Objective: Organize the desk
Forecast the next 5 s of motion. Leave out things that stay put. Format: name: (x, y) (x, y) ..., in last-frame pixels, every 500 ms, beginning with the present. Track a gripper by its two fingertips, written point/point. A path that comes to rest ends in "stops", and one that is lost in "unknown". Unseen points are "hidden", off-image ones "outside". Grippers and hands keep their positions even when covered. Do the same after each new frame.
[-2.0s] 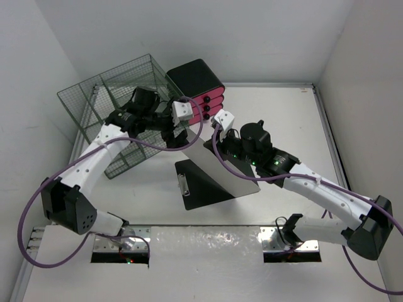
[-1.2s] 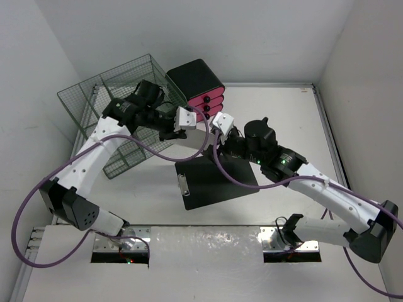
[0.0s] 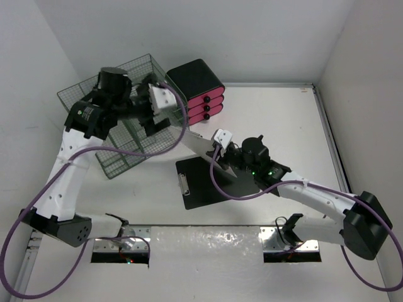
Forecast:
white clipboard: (205, 151) (183, 146) (154, 139) (116, 119) (106, 98) (101, 92) (104, 100) (108, 102) (104, 111) stops
robot's left gripper: (163, 95)/(171, 124) (47, 66)/(82, 72) (13, 91)/(48, 89) (6, 102)/(41, 98) (7, 105)/(42, 102) (6, 105)/(41, 102) (7, 104)/(42, 103) (11, 108)/(45, 107) (15, 109)/(49, 110) (23, 105)/(55, 107) (36, 105)/(68, 112)
robot's right gripper: (206, 152)/(206, 152) (198, 151)/(199, 151) (164, 145)/(164, 144) (122, 119)/(123, 118) (108, 95)/(109, 95) (106, 100)/(107, 99) (112, 104)/(113, 104) (111, 106)/(113, 105) (102, 135)/(117, 121) (118, 152)/(133, 126) (181, 188)/(184, 184)

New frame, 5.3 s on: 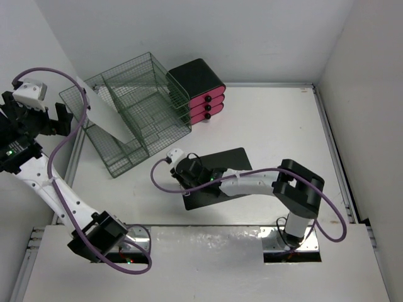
black clipboard: (217, 179) (217, 177) (217, 171) (217, 165) (220, 159) (225, 156) (225, 154) (226, 150) (227, 149) (222, 146) (224, 143)
robot's left gripper: (41, 106)/(72, 114) (61, 105)/(89, 112) (75, 102)/(101, 111) (107, 105)/(129, 120) (155, 126)/(161, 152) (182, 142)/(183, 166) (189, 141)/(189, 160) (191, 155)/(191, 157) (189, 147)/(189, 149) (189, 143)/(189, 145) (190, 140)/(190, 142)
robot's right gripper: (180, 179)/(184, 175) (184, 183)/(189, 179) (187, 181)/(187, 180) (194, 181)/(194, 181) (200, 163)/(200, 163) (200, 158)/(200, 158) (200, 157)/(201, 157) (199, 154)/(200, 153) (232, 133)/(248, 115) (224, 169)/(228, 146) (222, 155)/(224, 149)

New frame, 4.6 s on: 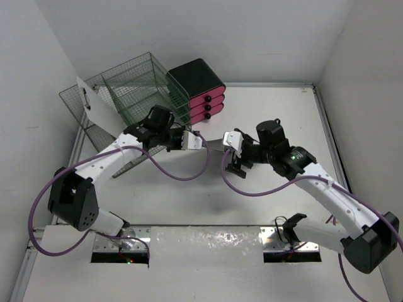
black clipboard: (222, 146) (224, 142) (220, 142) (195, 152) (157, 152) (112, 141) (88, 121) (92, 127) (92, 122) (95, 130) (89, 129)
robot's left gripper: (189, 143)/(189, 145) (190, 140)/(190, 142) (172, 89)/(188, 112) (69, 74)/(107, 81) outside/(39, 72) outside/(25, 93) outside/(29, 96) outside/(32, 100) (7, 112)/(44, 104) (15, 116)/(49, 110) (19, 116)/(54, 112)
robot's right gripper: (225, 169)/(229, 146) (223, 150)/(224, 149) (229, 145)/(230, 144) (204, 156)/(204, 155) (171, 161)/(172, 160) (125, 146)/(125, 145) (96, 126)/(97, 126) (93, 127)/(93, 126) (93, 126)/(94, 125) (100, 133)/(102, 132) (86, 142)/(98, 129)

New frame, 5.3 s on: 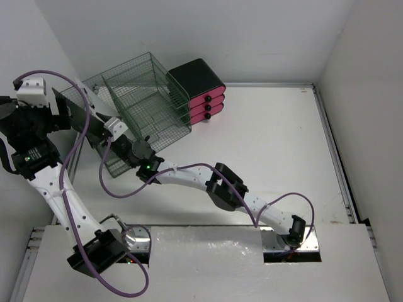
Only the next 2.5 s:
robot's left gripper: (28, 109)/(63, 109) (32, 105)/(67, 108) (122, 99)/(146, 112) (126, 117)/(149, 130) (123, 118)/(147, 130) (123, 118)/(146, 131)
robot's right gripper: (81, 126)/(96, 113) (117, 155)/(131, 130) (261, 137)/(285, 139) (274, 150)/(298, 156) (277, 149)/(301, 156) (279, 150)/(302, 157)

